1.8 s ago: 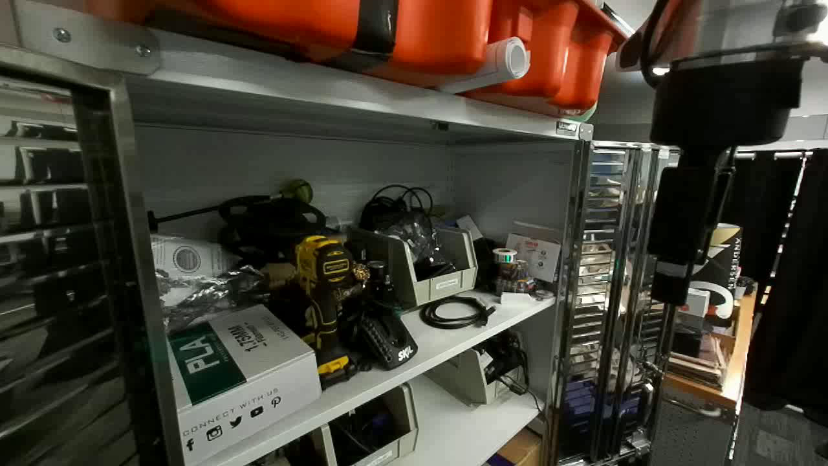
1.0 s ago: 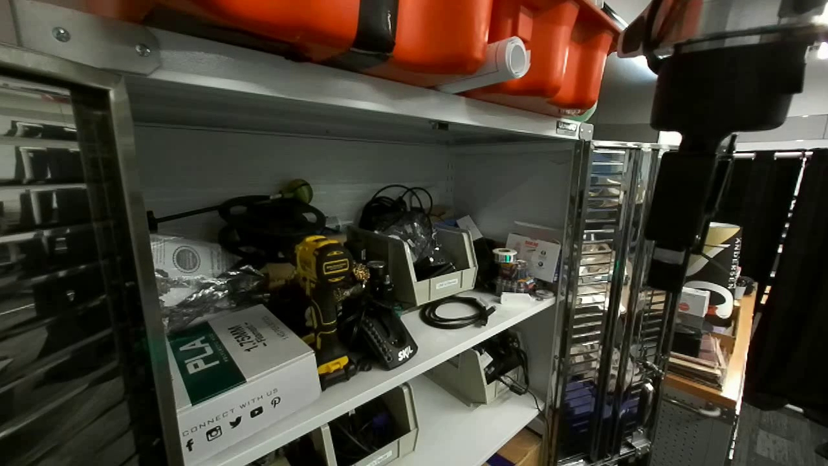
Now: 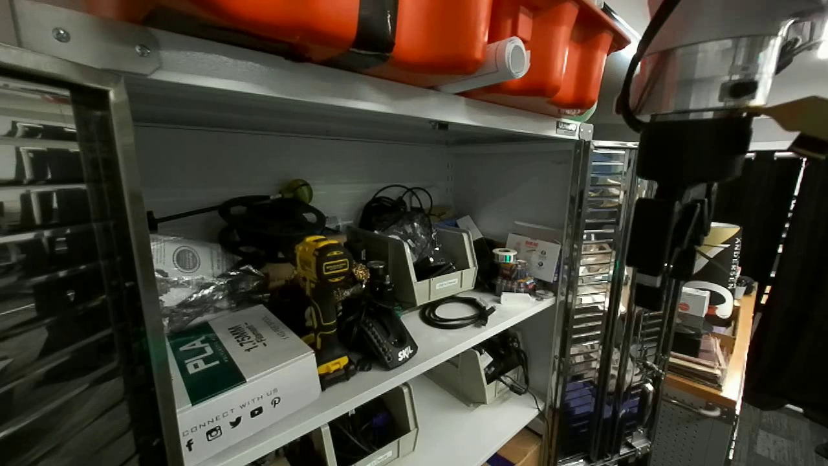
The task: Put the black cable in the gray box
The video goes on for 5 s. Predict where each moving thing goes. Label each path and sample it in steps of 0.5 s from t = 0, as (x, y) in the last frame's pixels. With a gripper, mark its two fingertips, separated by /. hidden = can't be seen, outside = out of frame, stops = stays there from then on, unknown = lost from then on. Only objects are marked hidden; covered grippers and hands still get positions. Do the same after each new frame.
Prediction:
gripper: (677, 277)/(648, 305) (640, 302)/(608, 321) (607, 310)/(575, 327) (577, 306)/(541, 315) (545, 306)/(510, 312) (538, 304)/(504, 309) (536, 301)/(501, 306) (511, 311)/(477, 316) (492, 315)/(457, 318) (486, 316)/(463, 317) (481, 317)/(471, 317)

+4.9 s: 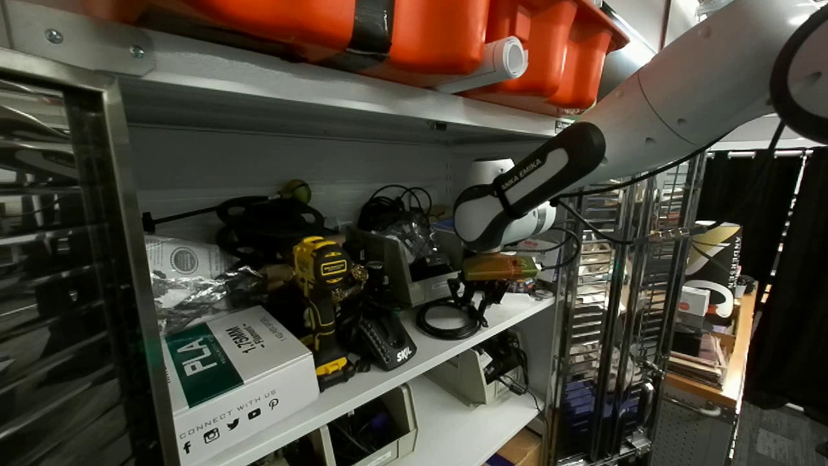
coiled black cable: (449, 318) (459, 320) (473, 323) (487, 324) (489, 307) (481, 274) (466, 239) (444, 233) (431, 234) (422, 235) (415, 237)
gripper: (481, 317)/(471, 317) (488, 317)/(478, 318) (505, 320)/(497, 322) (514, 323)/(505, 324) (517, 297)/(509, 299) (507, 259)/(498, 260) (493, 226)/(485, 227) (468, 223)/(460, 223) (453, 227)/(446, 228) (442, 227)/(436, 228) (440, 226)/(420, 230)

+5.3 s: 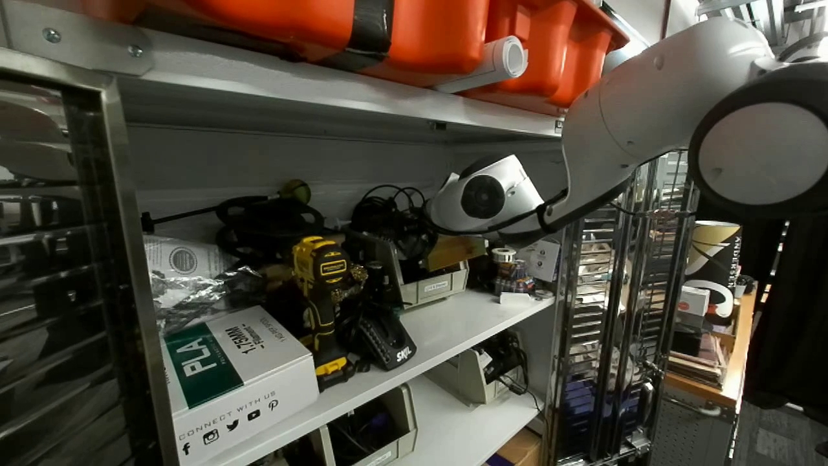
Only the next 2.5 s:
gripper: (432, 225)/(402, 234) (442, 240)/(409, 251) (466, 266)/(431, 275) (485, 294)/(449, 303) (518, 373)/(481, 383) (521, 449)/(480, 462)

